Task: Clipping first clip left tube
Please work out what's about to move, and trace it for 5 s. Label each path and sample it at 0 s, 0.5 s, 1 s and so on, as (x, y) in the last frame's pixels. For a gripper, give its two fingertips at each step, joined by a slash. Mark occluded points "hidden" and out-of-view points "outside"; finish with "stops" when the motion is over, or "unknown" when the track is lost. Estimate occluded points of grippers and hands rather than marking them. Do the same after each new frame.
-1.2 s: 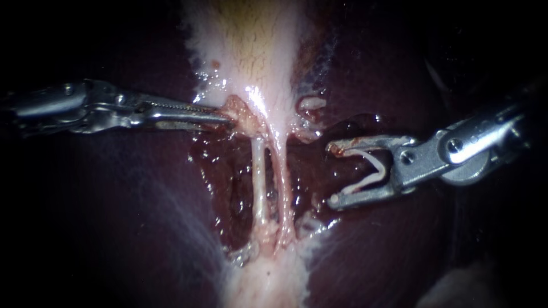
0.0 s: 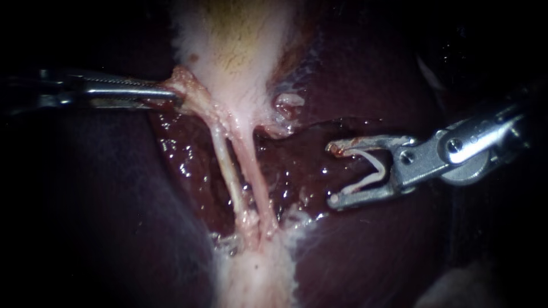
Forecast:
white surgical clip: (360, 173) (358, 173) (335, 183) (302, 197) (274, 203) (263, 200) (253, 199) (243, 200) (235, 204) (229, 214) (224, 223)
cream-colored tube: (229, 173) (225, 171) (226, 171) (226, 171) (227, 172) (228, 173) (227, 173) (227, 173) (226, 174) (223, 178) (221, 183)
right gripper: (327, 147)/(328, 203) (325, 147)/(326, 203) (303, 158)/(303, 213) (272, 173)/(271, 226) (248, 179)/(243, 232) (240, 178)/(235, 227) (231, 179)/(226, 227) (220, 181)/(216, 228) (211, 186)/(208, 232) (203, 196)/(203, 241) (194, 206)/(198, 250)

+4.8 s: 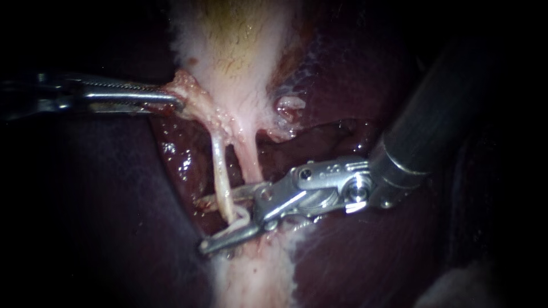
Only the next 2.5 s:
white surgical clip: (225, 221) (222, 226) (218, 230) (215, 235) (213, 231) (211, 226)
cream-colored tube: (222, 181) (219, 184) (217, 187) (215, 190) (217, 187) (218, 185)
right gripper: (196, 204)/(200, 248) (192, 211)/(195, 252) (188, 218)/(191, 256) (184, 225)/(187, 259) (183, 226)/(185, 248) (181, 227)/(183, 237)

